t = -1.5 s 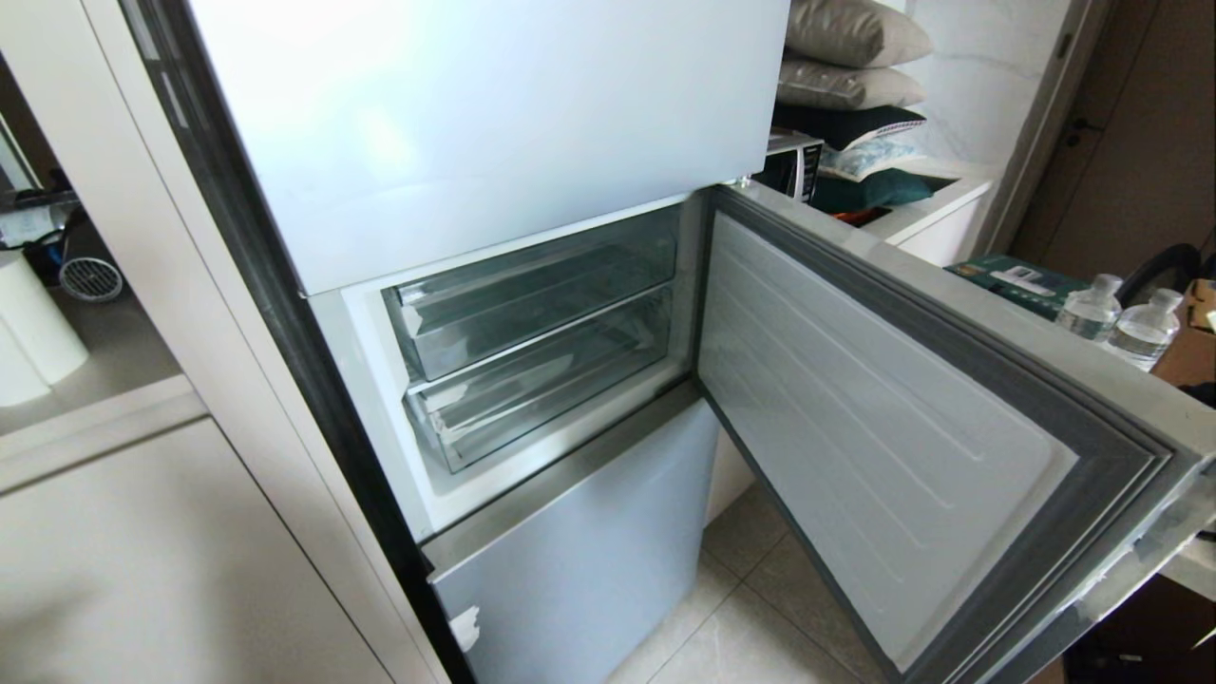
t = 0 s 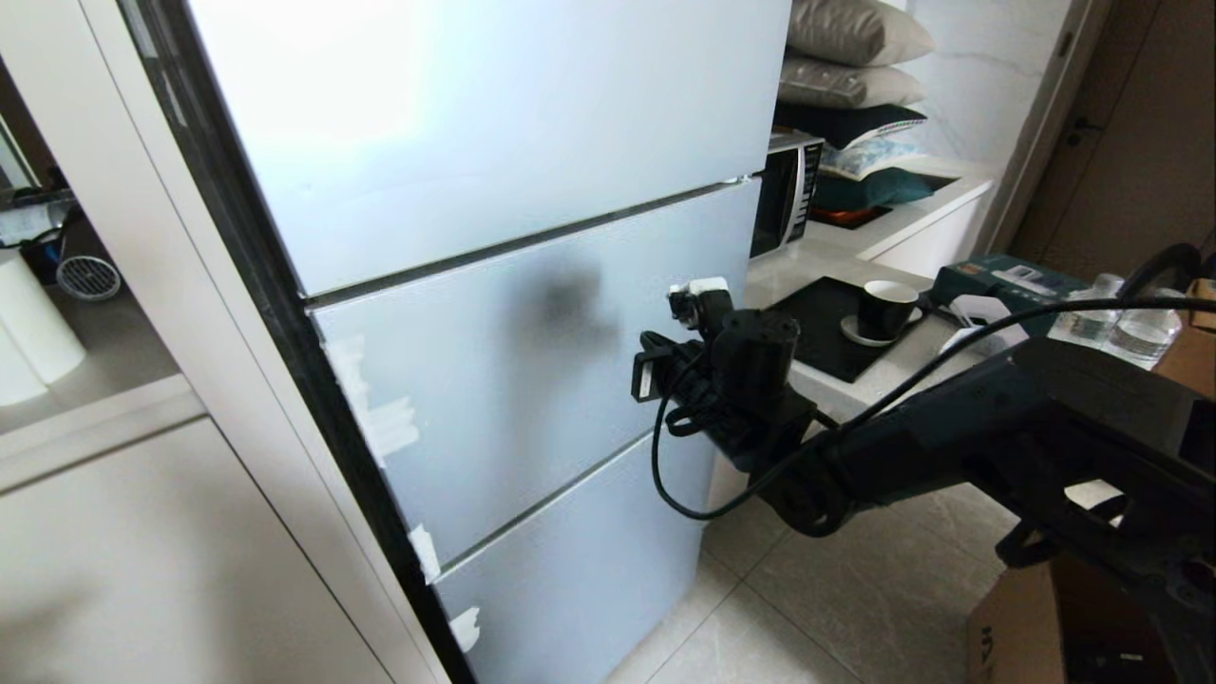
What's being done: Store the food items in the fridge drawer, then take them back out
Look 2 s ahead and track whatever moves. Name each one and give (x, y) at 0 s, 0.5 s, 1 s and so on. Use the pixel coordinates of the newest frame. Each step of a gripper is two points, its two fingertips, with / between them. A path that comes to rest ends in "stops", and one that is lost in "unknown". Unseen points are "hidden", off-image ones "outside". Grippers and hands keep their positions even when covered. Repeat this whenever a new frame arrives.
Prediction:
black robot gripper: (640, 338)/(648, 332) (713, 390)/(720, 382) (1024, 475)/(1031, 465) outside outside

